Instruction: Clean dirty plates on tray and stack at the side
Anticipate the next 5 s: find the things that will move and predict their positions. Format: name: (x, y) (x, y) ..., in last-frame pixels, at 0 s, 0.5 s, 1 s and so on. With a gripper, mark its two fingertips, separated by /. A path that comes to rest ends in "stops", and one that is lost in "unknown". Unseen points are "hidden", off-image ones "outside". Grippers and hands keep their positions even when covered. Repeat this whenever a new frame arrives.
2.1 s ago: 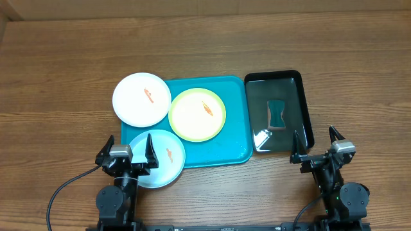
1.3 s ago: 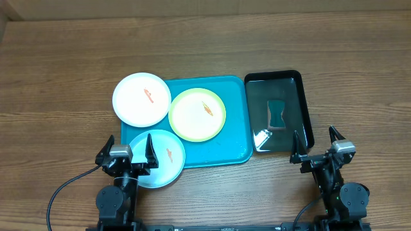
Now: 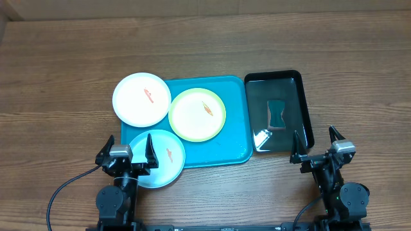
robot's left gripper: (114, 137)/(148, 135) (116, 136)/(150, 135) (138, 133)/(170, 141) (131, 123)/(167, 132) (141, 113)/(170, 109) (157, 118)/(165, 116) (156, 119)/(166, 116) (168, 124)/(179, 123) (164, 122)/(179, 120) (166, 121)/(177, 119) (166, 121)/(174, 120)
robot's right gripper: (296, 133)/(330, 128) (296, 133)/(330, 128) (294, 133)/(323, 130) (302, 123)/(332, 123) (286, 94)/(318, 103) (279, 99)/(309, 107) (277, 100)/(307, 105) (271, 105)/(298, 109) (269, 113)/(295, 116) stops

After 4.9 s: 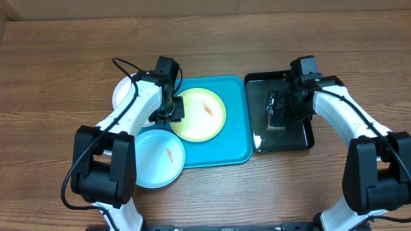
yellow-green plate: (197, 115) (198, 115) (201, 116) (203, 115) (205, 114) stops
robot's left gripper: (167, 121)/(175, 120) (167, 124)/(171, 124) (172, 121)/(172, 121) (177, 116)/(178, 116) stops
robot's right gripper: (268, 112)/(294, 114) (269, 112)/(294, 114) (269, 112)/(294, 114) (270, 119)/(295, 118) (268, 116)/(295, 114) (270, 113)/(284, 113) (266, 115)/(283, 114) (269, 117)/(287, 115) (270, 119)/(284, 118) stops

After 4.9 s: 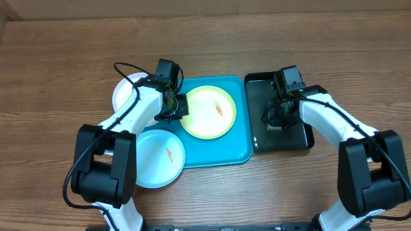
green sponge: (277, 115) (276, 116) (275, 117) (273, 114) (273, 113) (274, 111) (274, 110) (275, 105) (274, 116) (253, 110) (233, 104)
robot's right gripper: (271, 119)/(283, 118) (271, 119)/(283, 118) (278, 121)/(278, 121) (275, 115)/(275, 115) (273, 116)/(273, 116) (275, 114)/(276, 114) (275, 113)/(276, 113) (276, 107)/(276, 107) (276, 118)/(276, 118) (247, 82)/(248, 82) (220, 94)/(220, 94)

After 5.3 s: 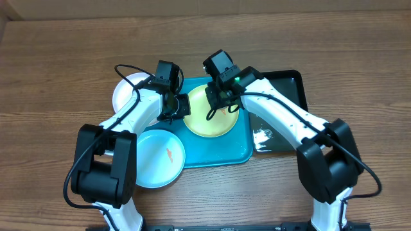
green sponge: (220, 101) (224, 102) (226, 103) (225, 106) (220, 107) (210, 106) (223, 104) (222, 109) (222, 110) (229, 106) (236, 101)
robot's right gripper: (222, 99)/(222, 99) (226, 101)/(226, 101) (231, 103)/(231, 103) (228, 106)/(228, 106) (218, 113)/(218, 112) (211, 111)/(211, 111) (227, 105)/(227, 105) (224, 114)/(224, 114) (205, 122)/(205, 122) (216, 105)/(216, 105) (237, 106)/(237, 106)

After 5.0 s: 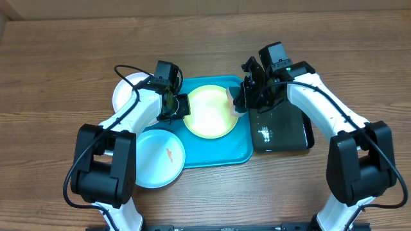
green sponge: (236, 101) (220, 102) (209, 110) (205, 114) (210, 112) (221, 106) (250, 98) (277, 107) (280, 114) stops
robot's right gripper: (237, 106)/(237, 106) (221, 107)/(221, 107) (208, 117)/(208, 117) (207, 119)/(207, 119) (215, 117)/(215, 117) (220, 109)/(220, 109) (258, 103)/(258, 103) (279, 114)/(279, 114) (283, 117)/(286, 117) (274, 116)/(294, 114) (291, 95)/(315, 96)

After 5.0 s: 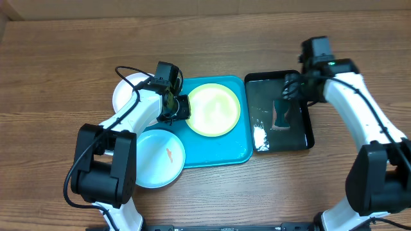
yellow-green plate: (213, 110) (212, 103) (212, 96) (215, 89) (232, 80) (249, 84) (259, 79) (268, 73) (271, 73) (272, 75) (273, 76)
robot's left gripper: (178, 117)/(187, 115) (182, 117)/(183, 117) (182, 116)/(182, 116) (183, 87)/(183, 87) (207, 78)/(207, 78) (222, 78)/(222, 78) (234, 70)/(234, 70) (248, 65)/(249, 65) (257, 64)/(257, 64) (257, 63)/(257, 63) (257, 69)/(258, 69)
robot's right gripper: (291, 95)/(315, 96) (310, 95)/(341, 102) stops

